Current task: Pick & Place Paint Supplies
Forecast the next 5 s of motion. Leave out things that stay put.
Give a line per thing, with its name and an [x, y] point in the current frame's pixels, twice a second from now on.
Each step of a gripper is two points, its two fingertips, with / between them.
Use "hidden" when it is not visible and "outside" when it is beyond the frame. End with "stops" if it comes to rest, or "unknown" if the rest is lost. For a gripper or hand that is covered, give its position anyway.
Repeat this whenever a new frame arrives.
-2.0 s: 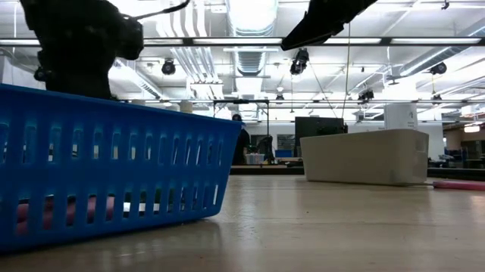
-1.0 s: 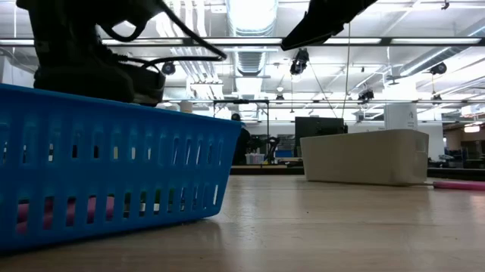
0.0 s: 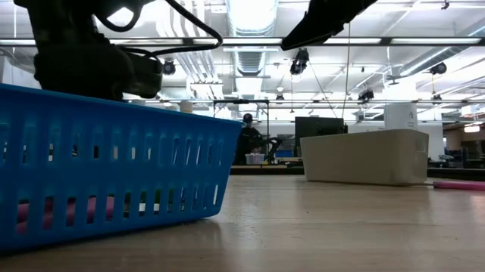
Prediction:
robot's left gripper: [108, 166]/[110, 165] [100, 168]/[101, 166] [87, 187]/[87, 187] [75, 174]/[79, 177] [76, 170]/[83, 174] [84, 157]/[91, 159] [91, 159]/[98, 160] [98, 156]/[101, 152] [91, 163]/[92, 161] [86, 174]/[87, 171] [89, 182]/[90, 181]

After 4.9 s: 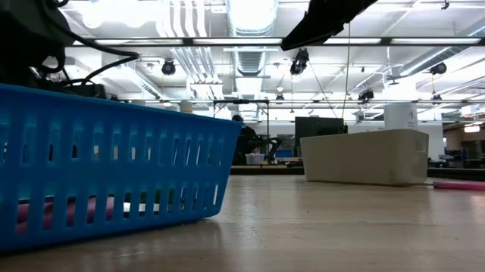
robot's left gripper: [89, 182]/[91, 181] [88, 183]/[90, 182] [88, 183]/[89, 183] [89, 183]/[89, 183] [90, 178]/[91, 178] [94, 158]/[94, 158] [88, 176]/[88, 175] [76, 184]/[77, 184] [59, 191]/[62, 190] [46, 192]/[46, 192] [41, 177]/[41, 177]

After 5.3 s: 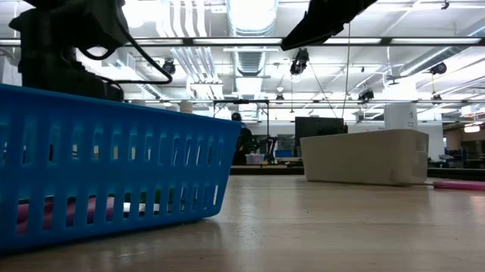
green-handled palette knife: hidden hidden hidden [82, 82] hidden [42, 156] stops
robot's left gripper: [53, 164]/[53, 164] [73, 133]/[73, 133] [78, 88]/[79, 88] [36, 61]/[36, 60] [3, 90]/[4, 90] outside outside outside/[7, 95] [142, 86]/[148, 84] [186, 124]/[191, 126] [198, 150]/[202, 151]

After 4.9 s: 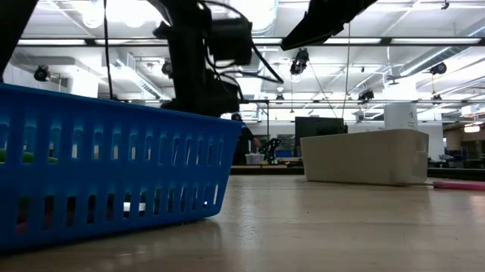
robot's left gripper: [198, 145]/[202, 146] [197, 152]/[202, 153] [207, 145]/[212, 145] [196, 160]/[201, 161] [202, 158]/[206, 160] [200, 163]/[204, 166] [199, 161]/[203, 164] [195, 168]/[198, 171] [206, 169]/[210, 171] [205, 173]/[210, 175] [201, 166]/[205, 167]

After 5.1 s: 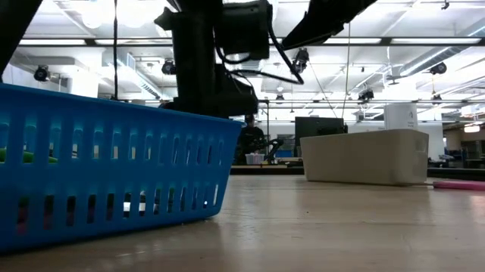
green-handled scissors: [153, 196] [153, 196] [153, 196] [153, 196] [153, 196] [153, 196] [153, 196] [153, 196] hidden [129, 92] [99, 77]
robot's left gripper: [203, 156]/[208, 158] [207, 152]/[214, 151] [211, 157]/[218, 157] [209, 163]/[223, 162] [206, 173]/[220, 173] [205, 176]/[215, 177] [210, 178]/[211, 178] [209, 176]/[209, 176] [196, 155]/[197, 155] [186, 101]/[187, 100] [161, 56]/[163, 55]

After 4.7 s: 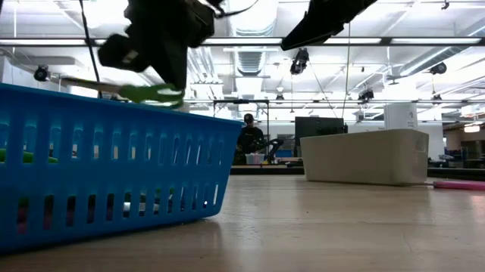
green-handled scissors: [129, 92] [80, 66] [101, 92] [96, 126] hidden hidden hidden hidden hidden hidden hidden
robot's left gripper: [180, 78]/[180, 77] [154, 42]/[156, 41] [187, 51]/[189, 49] [172, 105]/[173, 104] [170, 110]/[172, 109] [165, 115]/[187, 100] [205, 77]/[223, 58] [260, 63]/[272, 54] [247, 73]/[257, 73] [259, 70]/[267, 68] [207, 20]/[208, 13]

